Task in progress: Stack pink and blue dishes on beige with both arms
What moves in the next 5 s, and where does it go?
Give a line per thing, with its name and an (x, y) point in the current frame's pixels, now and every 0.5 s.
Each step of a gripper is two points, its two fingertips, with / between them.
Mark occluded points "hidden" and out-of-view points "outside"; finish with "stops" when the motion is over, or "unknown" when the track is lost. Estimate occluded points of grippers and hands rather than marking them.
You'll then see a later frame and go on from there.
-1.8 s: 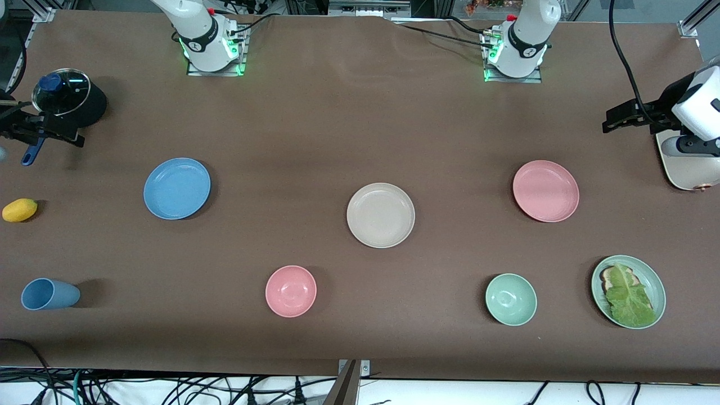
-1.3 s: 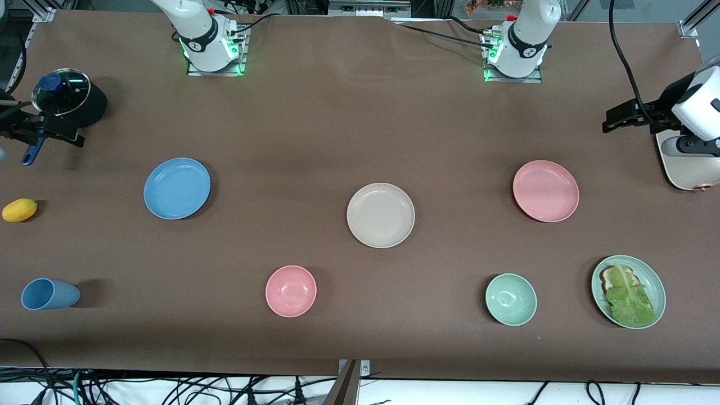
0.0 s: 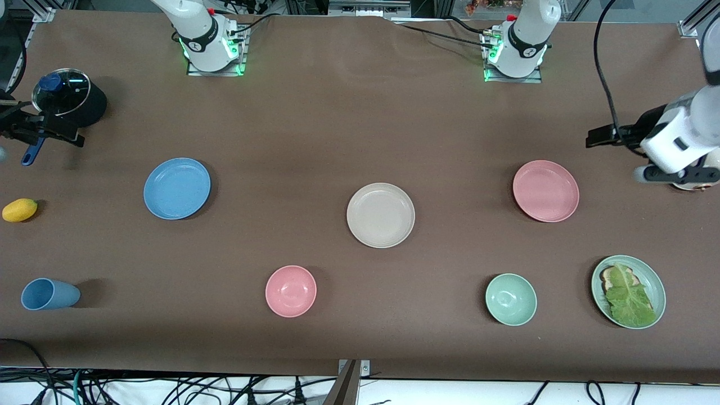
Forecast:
robot's left gripper: (588, 143)/(629, 144) (575, 167)/(614, 168) (552, 185)/(589, 187) (573, 195)/(608, 197) (589, 201)/(619, 205) (589, 205)/(614, 211) (578, 204)/(601, 210) (572, 200)/(594, 207) (567, 197)/(588, 203) (563, 192)/(583, 199) (564, 193)/(577, 197)

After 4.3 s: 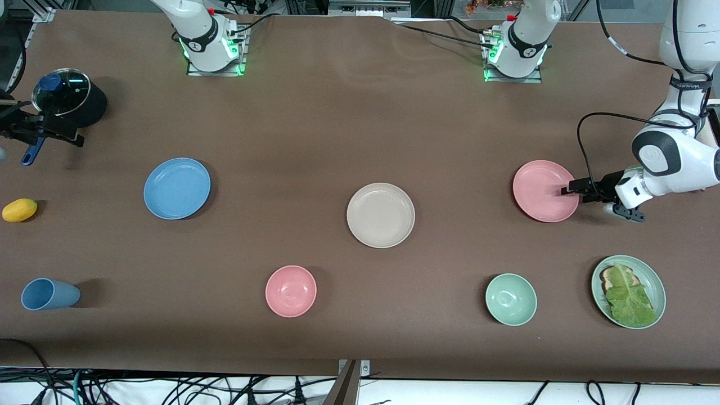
pink plate: (546, 191) (544, 191) (543, 191) (544, 191) (552, 188) (543, 191) (511, 199) (452, 208) (414, 211) (396, 213) (388, 215)
robot's left gripper: (563, 192)/(583, 200) (563, 192)/(581, 198) (569, 195)/(572, 196) (570, 195)/(571, 195) (580, 195)/(582, 196) (588, 196)/(589, 197) (544, 202)/(546, 202) (485, 209)/(486, 209) (446, 210)/(448, 210) (425, 209)/(427, 209) (418, 210)/(419, 210)

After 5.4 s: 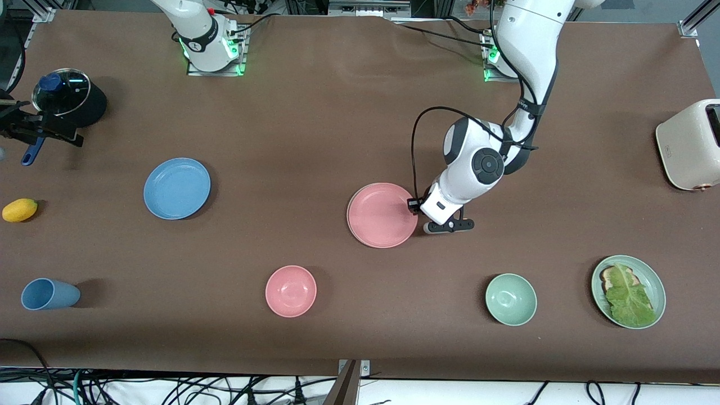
robot's left gripper: (414, 211)/(421, 211) (413, 213)/(428, 213) (446, 217)/(462, 217) (497, 221)/(514, 224) (547, 223)/(563, 228) (580, 211)/(597, 217) (591, 196)/(610, 199) (601, 165)/(626, 167) (613, 144)/(654, 148) (611, 129)/(652, 133) (615, 128)/(658, 132)
robot's right gripper: (37, 141)/(79, 143) (37, 141)/(79, 143) (38, 141)/(79, 143) (68, 162)/(102, 165) (115, 179)/(138, 180) (115, 179)/(138, 180) (115, 179)/(138, 180) (115, 179)/(139, 180) (119, 180)/(142, 181) (132, 188)/(152, 190) (136, 189)/(151, 191)

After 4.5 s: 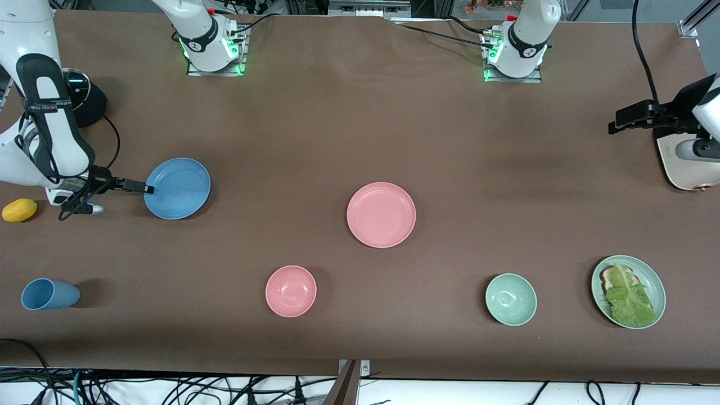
blue plate: (177, 188) (177, 189) (177, 190) (176, 191) (174, 195) (211, 203) (278, 212) (346, 215) (384, 213) stops
robot's right gripper: (133, 188)/(152, 190) (136, 189)/(151, 191) (142, 188)/(154, 189) (150, 189)/(150, 189) (144, 192)/(145, 192) (173, 196)/(174, 196) (244, 207)/(245, 207) (315, 205)/(316, 205) (352, 203)/(353, 203) (354, 201)/(355, 201) (344, 199)/(363, 203)

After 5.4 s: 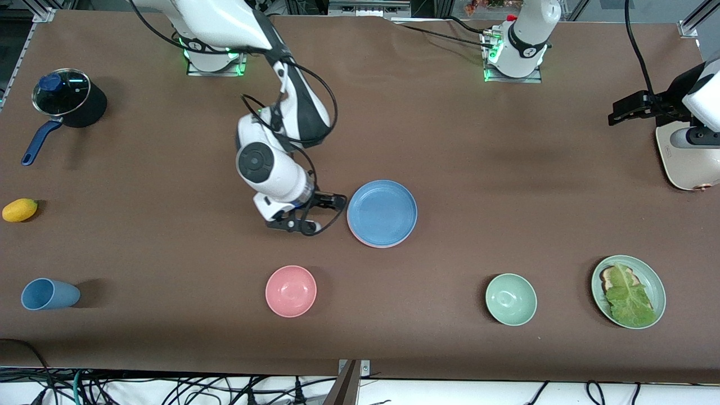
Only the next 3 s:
robot's right gripper: (308, 204)/(338, 208) (229, 199)/(265, 202) (138, 183)/(180, 181) (97, 156)/(143, 152) (72, 135)/(115, 135) (68, 135)/(111, 135) (70, 141)/(112, 141)

